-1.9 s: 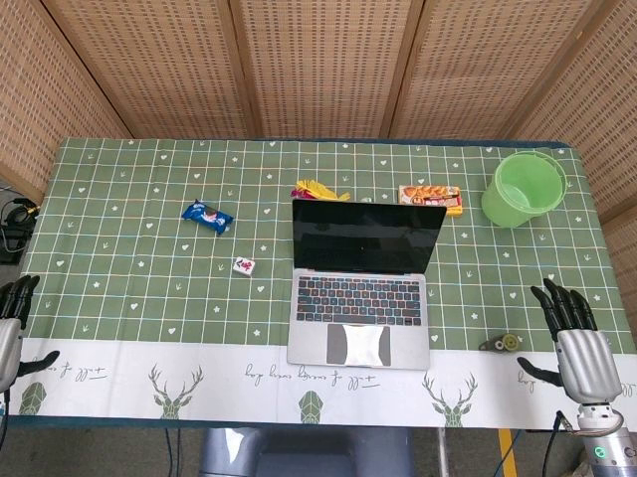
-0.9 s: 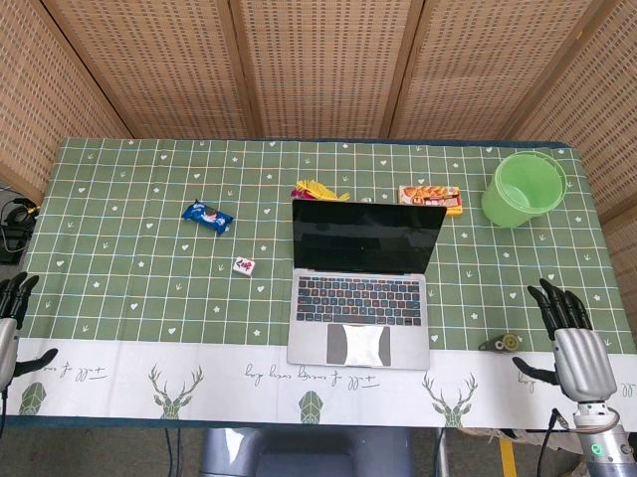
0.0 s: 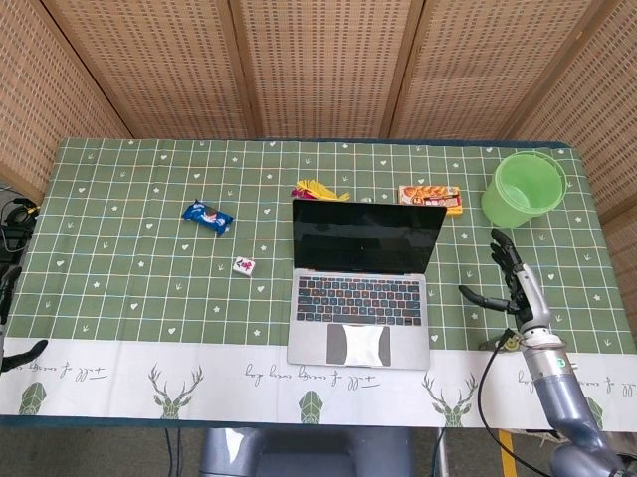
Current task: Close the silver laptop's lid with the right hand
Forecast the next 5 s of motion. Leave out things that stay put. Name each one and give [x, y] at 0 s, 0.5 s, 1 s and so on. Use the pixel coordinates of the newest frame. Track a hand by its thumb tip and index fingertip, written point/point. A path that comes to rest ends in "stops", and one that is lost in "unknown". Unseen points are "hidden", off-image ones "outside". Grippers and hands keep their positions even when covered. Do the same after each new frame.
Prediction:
silver laptop: [362, 284] [362, 284] [362, 284] [362, 284] [359, 285] [358, 287] [357, 289] [357, 294] [356, 298] [354, 304] [352, 311]
left robot hand: [46, 342]/[20, 268] [50, 341]/[25, 268] [52, 342]/[29, 269] [52, 340]/[31, 269] [55, 342]/[37, 271] [57, 343]/[40, 271] [59, 344]/[45, 273] [62, 346]/[49, 274] [65, 348]/[52, 275] stops
right robot hand: [460, 287]/[493, 231] [455, 261]/[478, 222] [441, 253]/[460, 218] [428, 240]/[443, 206] [422, 232]/[427, 205] [423, 230]/[420, 206] [425, 231]/[418, 210] [426, 238]/[419, 219] [428, 247]/[421, 228] [428, 256]/[416, 238] [425, 271]/[414, 253]

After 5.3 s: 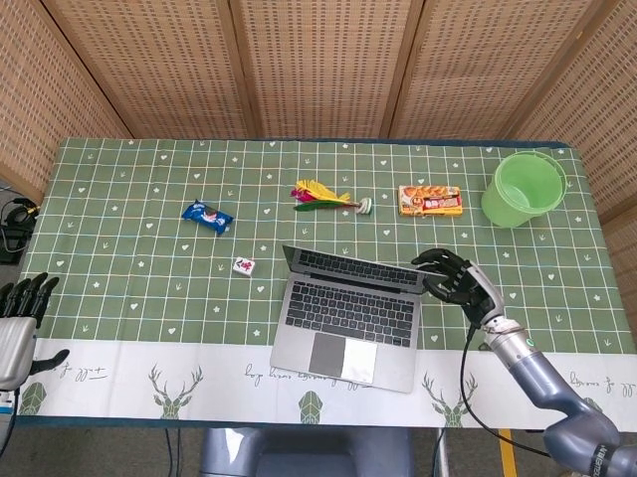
silver laptop: [351, 316] [349, 324] [346, 332] stops
left robot hand: [68, 351]/[58, 278] [69, 352]/[59, 279] [70, 353]/[61, 280] [70, 353]/[61, 281] [70, 354]/[62, 282] [72, 355]/[64, 282] [73, 355]/[66, 283] [73, 356]/[66, 283] [71, 355]/[64, 283] [72, 354]/[65, 282] [76, 355]/[70, 283]
right robot hand: [424, 280]/[412, 261] [421, 292]/[407, 275] [419, 302]/[403, 286] [413, 322]/[395, 306] [403, 345]/[382, 329] [392, 360]/[372, 345] [383, 373]/[364, 358] [378, 379]/[360, 365] [377, 382]/[359, 366] [388, 371]/[373, 327] [421, 355]/[417, 285]

